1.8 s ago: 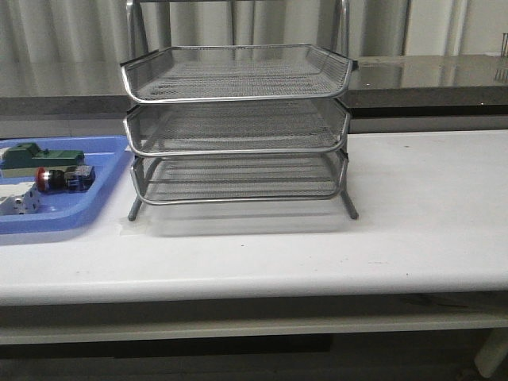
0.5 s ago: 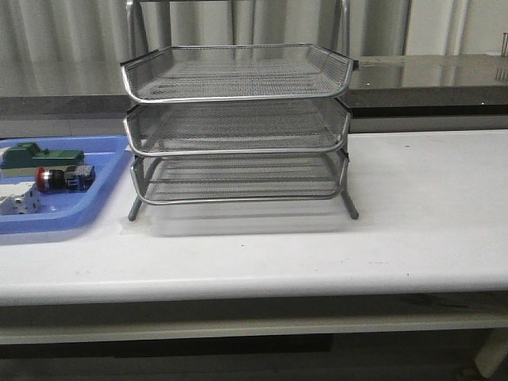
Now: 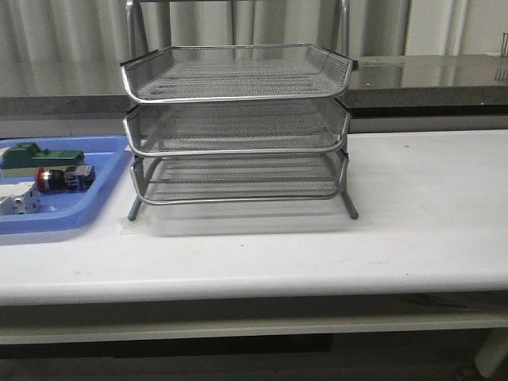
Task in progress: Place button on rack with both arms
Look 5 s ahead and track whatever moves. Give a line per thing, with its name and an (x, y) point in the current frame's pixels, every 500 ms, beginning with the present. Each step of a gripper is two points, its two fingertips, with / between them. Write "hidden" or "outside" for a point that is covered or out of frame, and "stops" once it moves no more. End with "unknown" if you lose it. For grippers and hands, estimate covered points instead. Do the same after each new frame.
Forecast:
silver mesh tray: (237, 127) (237, 127) (237, 127) (237, 127) (237, 127) (237, 127) (237, 127) (236, 127) (236, 129) (233, 143) (232, 154)
robot's right gripper: outside outside outside (453, 134)/(487, 158) (360, 113)/(383, 138) (319, 142)/(337, 166) (314, 134)/(331, 157) (322, 141)/(330, 151) (321, 145)/(328, 155) (330, 172)/(337, 182) (351, 202)/(360, 214)

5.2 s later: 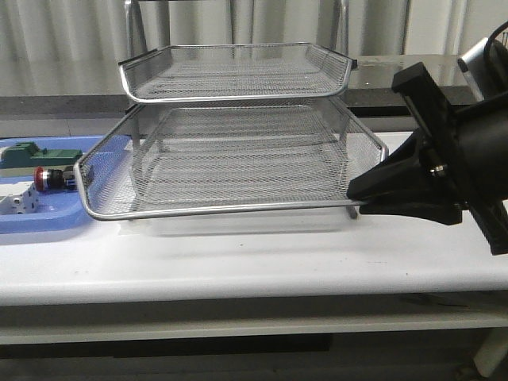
robot's right gripper: (354, 194)/(363, 206) (340, 174)/(375, 221) (407, 161)/(457, 193) outside outside outside outside stops

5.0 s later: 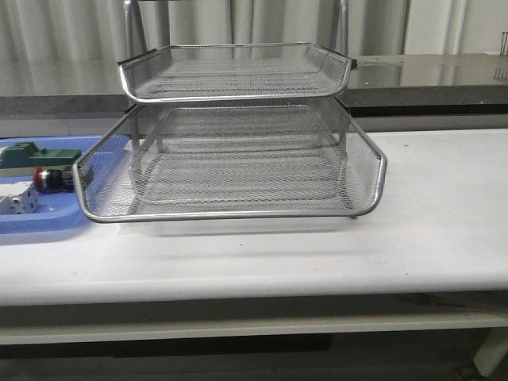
red push button switch: (65, 179) (65, 179) (65, 179) (65, 179) (65, 179) (65, 179) (52, 148) (30, 96) (10, 37) (63, 20) (190, 91)
robot's left gripper: outside outside outside (34, 125)/(58, 139) (49, 169)/(70, 184) (58, 181)/(77, 196) (63, 180)/(74, 189) (32, 113)/(46, 121) outside (50, 22)/(67, 24) (206, 83)/(220, 89)

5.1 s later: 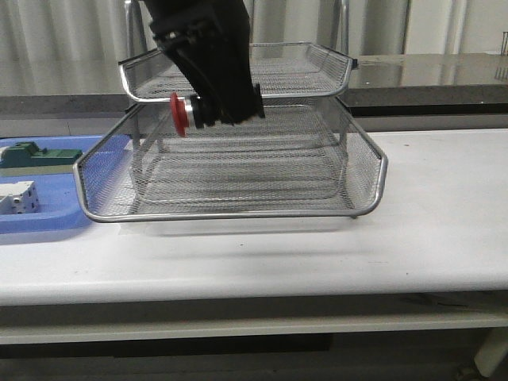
red push button switch: (217, 109) (232, 157) (235, 160) (243, 171) stops
robot's left gripper: (223, 112)/(238, 119) (239, 162)/(255, 173) (238, 159)/(258, 174) (235, 157)/(262, 176) (231, 154)/(259, 174) (215, 81)/(244, 95) outside outside outside outside outside

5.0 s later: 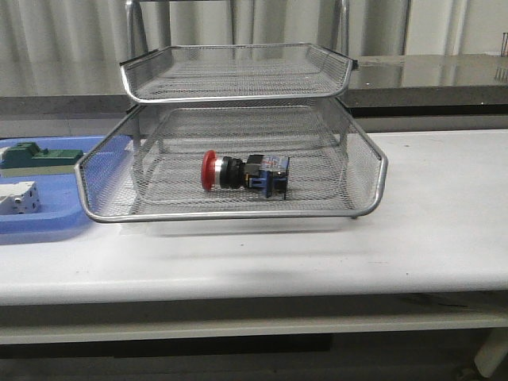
red push button switch: (245, 173) (245, 173) (245, 173) (245, 173) (245, 173) (245, 173) (247, 151) (247, 133) stops
silver mesh tray: (232, 160) (232, 160) (232, 160) (232, 160) (232, 160) (232, 160) (234, 144) (236, 131) stops
robot's right gripper: outside outside outside (480, 147)/(480, 147) (326, 260)/(326, 260) (261, 254)/(261, 254) (237, 229)/(237, 229) (270, 184)/(270, 184) (277, 188)/(277, 188) (319, 135)/(319, 135) (495, 72)/(495, 72)

